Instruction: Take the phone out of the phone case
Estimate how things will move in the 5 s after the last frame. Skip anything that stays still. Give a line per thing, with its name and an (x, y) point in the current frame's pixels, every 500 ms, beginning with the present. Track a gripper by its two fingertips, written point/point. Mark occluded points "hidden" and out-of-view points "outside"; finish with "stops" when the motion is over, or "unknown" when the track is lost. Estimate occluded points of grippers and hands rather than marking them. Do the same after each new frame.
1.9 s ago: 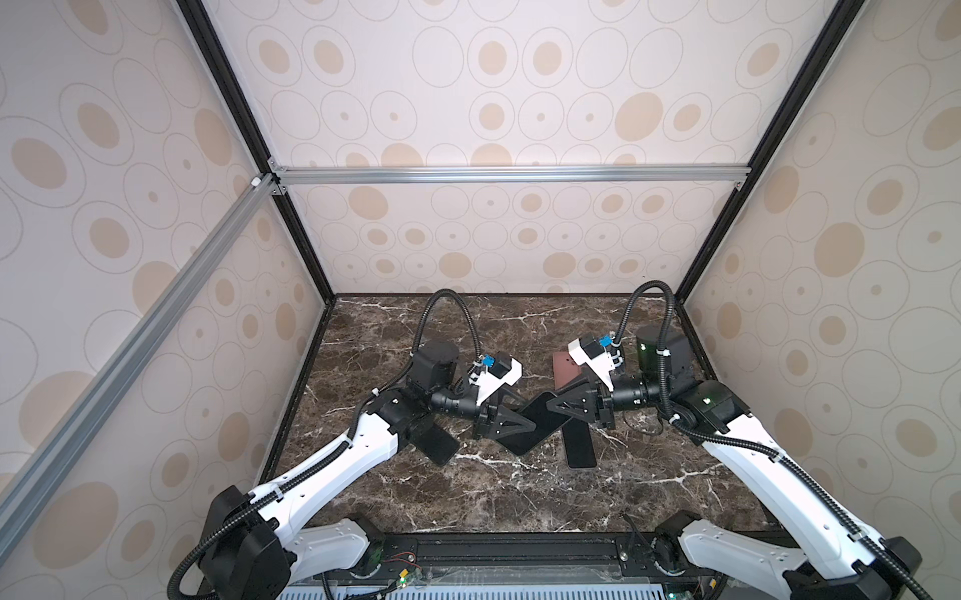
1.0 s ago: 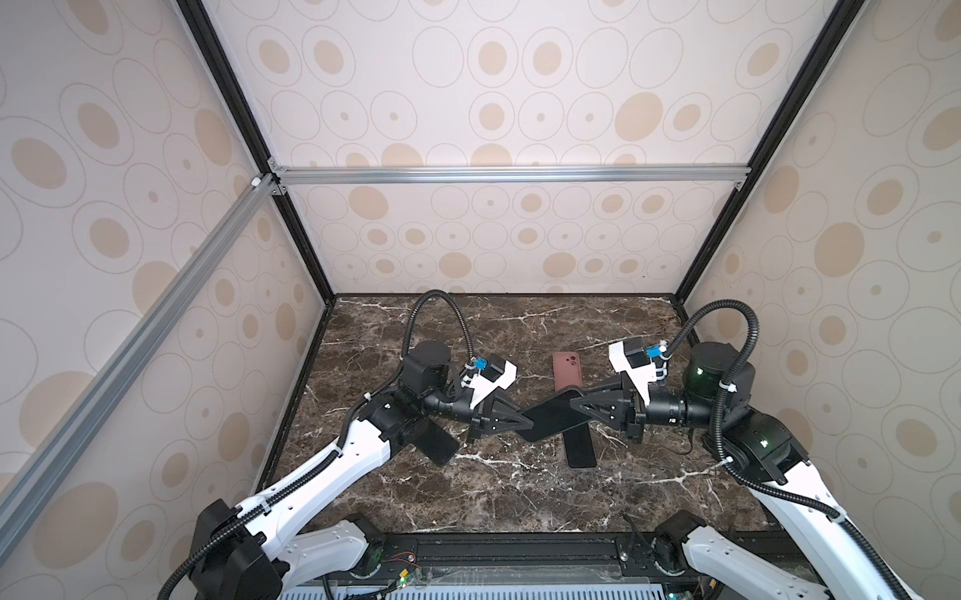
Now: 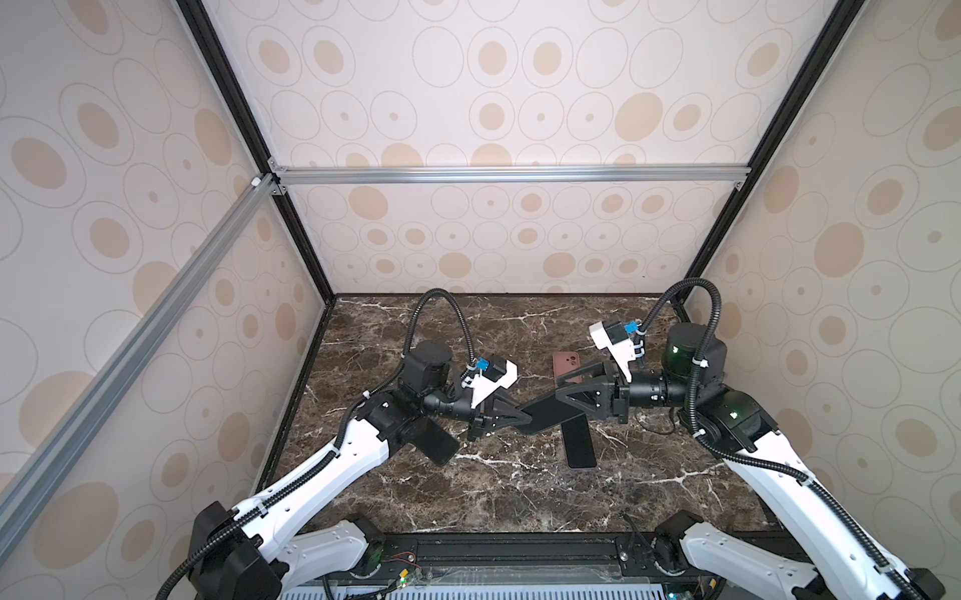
black-screen phone with silver edge: (550, 409) (549, 408) (549, 406) (548, 405) (546, 397) (543, 381) (538, 362) stops
black phone case: (550, 409) (549, 408) (549, 406) (548, 405) (546, 397) (543, 381) (538, 362) stops
left gripper: (532, 420)/(527, 414) (532, 418)/(527, 412) (532, 417)/(527, 411) (532, 415)/(527, 409) (529, 408)/(525, 403) (527, 396)/(522, 392) (525, 381)/(519, 378) (523, 375)/(517, 372) (524, 374)/(518, 371) (526, 376)/(520, 372) (524, 363)/(509, 348)
right gripper: (554, 393)/(557, 379) (552, 390)/(555, 378) (550, 388)/(553, 378) (548, 385)/(551, 376) (546, 372)/(549, 364) (559, 364)/(564, 354) (568, 369)/(576, 355) (546, 380)/(557, 361) (536, 385)/(547, 368) (533, 384)/(543, 374) (536, 385)/(544, 379)

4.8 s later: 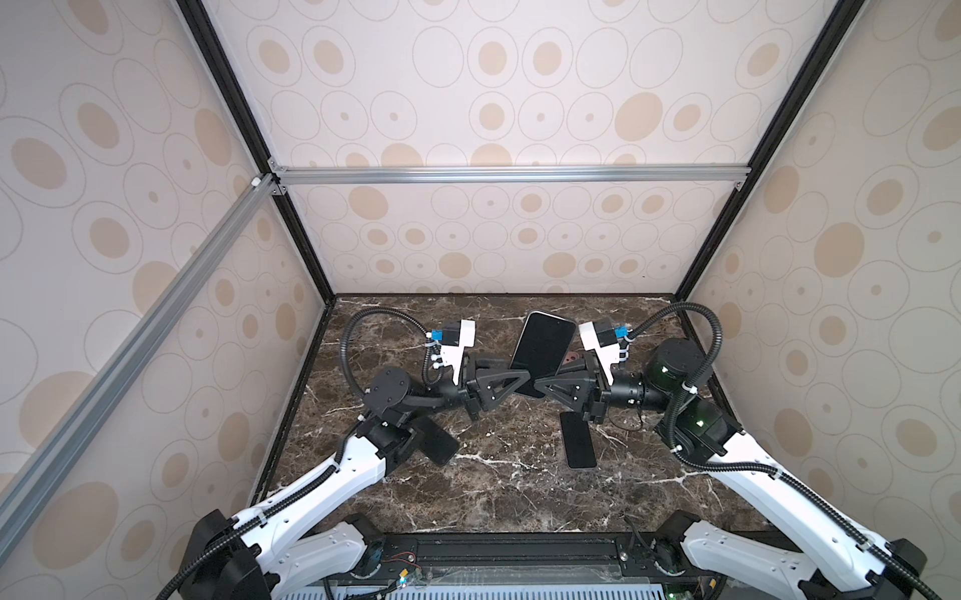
black-screen phone with silver edge: (541, 354) (542, 360) (539, 364) (534, 367) (533, 367) (531, 369) (530, 369) (531, 370) (534, 373) (532, 384) (530, 386)
black phone case: (541, 354) (542, 360) (539, 364) (534, 367) (533, 367) (531, 369) (530, 369) (531, 370) (534, 373) (532, 384) (530, 386)
left gripper: (530, 375)/(514, 363) (515, 345)/(502, 327) (513, 341)/(505, 322) (514, 338)/(511, 328) (516, 337)/(513, 330) (518, 339)/(513, 331) (518, 340)/(511, 331) (519, 342)/(511, 331) (524, 348)/(514, 336) (533, 372)/(523, 357) (536, 391)/(525, 373)
right gripper: (535, 384)/(542, 378) (538, 388)/(546, 382) (537, 387)/(544, 382) (531, 389)/(539, 385) (530, 390)/(538, 385) (529, 392)/(537, 388) (529, 393)/(536, 388) (529, 394)/(537, 389) (534, 399)/(541, 393) (529, 406)/(538, 400) (525, 403)/(533, 398)

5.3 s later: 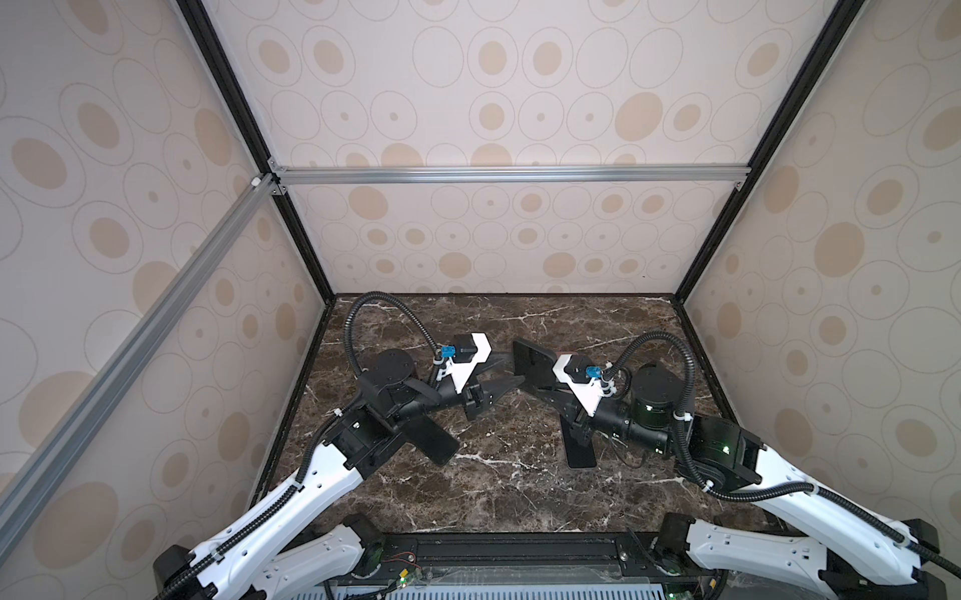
black-screen phone with silver edge: (536, 371) (553, 343) (552, 331) (547, 336) (549, 347) (546, 358) (545, 375) stops
black phone case: (536, 371) (553, 343) (552, 331) (547, 336) (549, 347) (546, 358) (545, 375) stops
left gripper: (526, 378)/(514, 355) (525, 371)/(507, 348) (526, 371)/(510, 352) (524, 368)/(514, 356) (525, 372)/(518, 366) (519, 378)/(514, 373) (517, 388)/(512, 382) stops
right gripper: (533, 390)/(541, 385) (547, 370)/(554, 365) (542, 363)/(550, 358) (538, 368)/(548, 361) (540, 376)/(554, 365) (564, 379)/(576, 349) (569, 371)/(578, 342) (554, 372)/(556, 353) stops

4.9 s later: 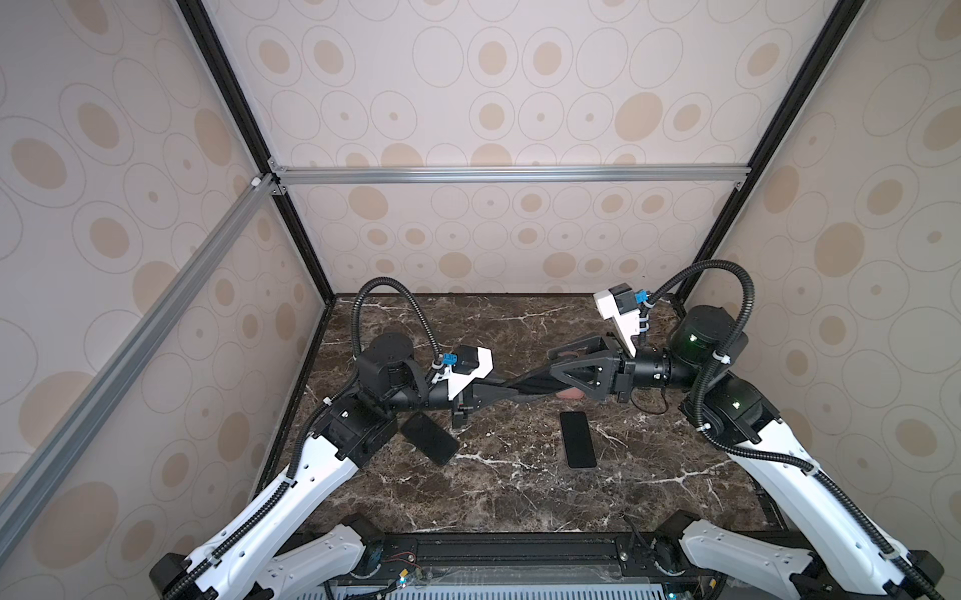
black-screen phone with silver edge: (545, 381) (543, 378) (540, 373) (536, 367) (528, 350) (521, 327) (527, 330) (532, 336) (534, 339) (540, 349) (539, 361)
black phone case: (545, 381) (543, 377) (540, 372) (536, 366) (528, 348) (521, 325) (527, 329) (532, 335) (534, 338) (540, 349) (539, 361)
left gripper: (518, 391)/(512, 385) (517, 390)/(512, 384) (515, 385)/(510, 380) (512, 382)/(506, 377) (505, 374)/(501, 369) (504, 357)/(499, 354) (511, 360)/(505, 357) (514, 365)/(508, 362) (515, 366)/(509, 360) (517, 356)/(505, 334) (517, 359)/(503, 337)
right gripper: (550, 369)/(550, 354) (547, 364)/(547, 349) (543, 354)/(545, 343) (551, 349)/(556, 334) (567, 364)/(578, 336) (543, 374)/(555, 348) (526, 376)/(540, 351) (526, 375)/(539, 357) (527, 372)/(535, 365) (536, 376)/(544, 371) (540, 382)/(548, 377)

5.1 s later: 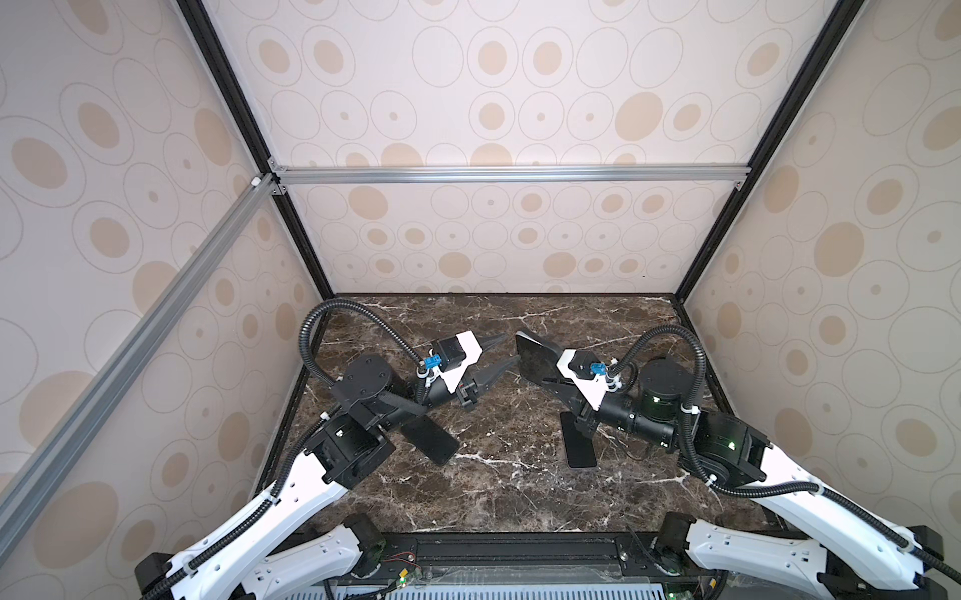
black-screen phone with silver edge: (539, 363) (536, 366) (535, 369) (539, 373) (543, 377) (547, 381) (548, 384) (548, 387) (547, 397) (539, 405) (528, 388)
black phone case: (539, 363) (536, 366) (535, 369) (539, 373) (543, 377) (547, 381) (548, 384) (548, 387) (547, 396) (539, 403) (528, 387)
left gripper: (517, 360)/(503, 337) (520, 356)/(510, 336) (520, 351)/(512, 339) (523, 355)/(516, 342) (527, 359)/(519, 345) (530, 363)/(522, 348) (530, 364)/(521, 351) (527, 366)/(521, 354) (532, 381)/(524, 369) (539, 400)/(529, 384) (535, 384)/(519, 369)
right gripper: (541, 382)/(548, 378) (538, 386)/(545, 381) (538, 388)/(545, 384) (544, 395)/(551, 390) (550, 402)/(556, 396) (556, 408)/(562, 402) (558, 409)/(564, 403) (559, 411)/(565, 405) (563, 418)/(568, 411) (553, 424)/(557, 417) (537, 409)/(544, 403)

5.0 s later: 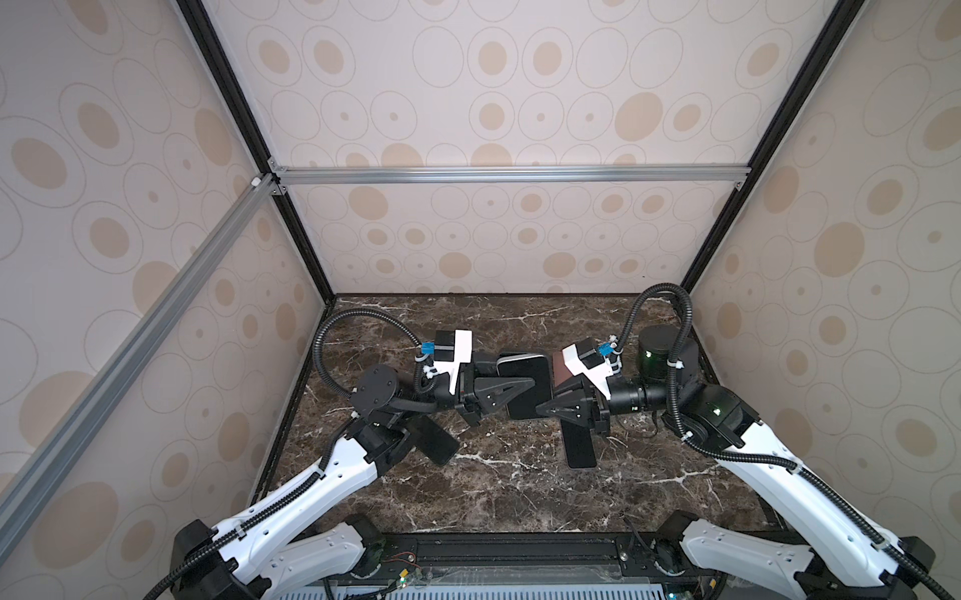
black-screen phone with silver edge: (527, 387) (525, 384) (526, 390) (529, 400) (534, 406) (535, 406) (534, 407) (531, 409) (522, 415) (518, 425) (522, 430)
black phone case: (527, 385) (525, 383) (526, 387) (529, 396) (534, 400) (535, 399) (536, 397) (541, 394) (555, 390) (570, 409) (580, 420)
left gripper: (535, 382)/(518, 367) (531, 378)/(515, 366) (538, 383)/(526, 375) (544, 403)/(535, 394) (544, 415)/(538, 406) (544, 415)/(538, 407) (545, 414)/(539, 407) (543, 417)/(538, 409) (539, 417)/(533, 409) stops
right gripper: (536, 408)/(544, 402) (538, 405)/(545, 399) (551, 411)/(558, 390) (555, 410)/(564, 378) (544, 398)/(549, 374) (542, 394)/(540, 379) (542, 393)/(540, 383) (547, 388)/(547, 381) (565, 379)/(565, 372) (584, 398)/(582, 390) (595, 406)/(593, 399)

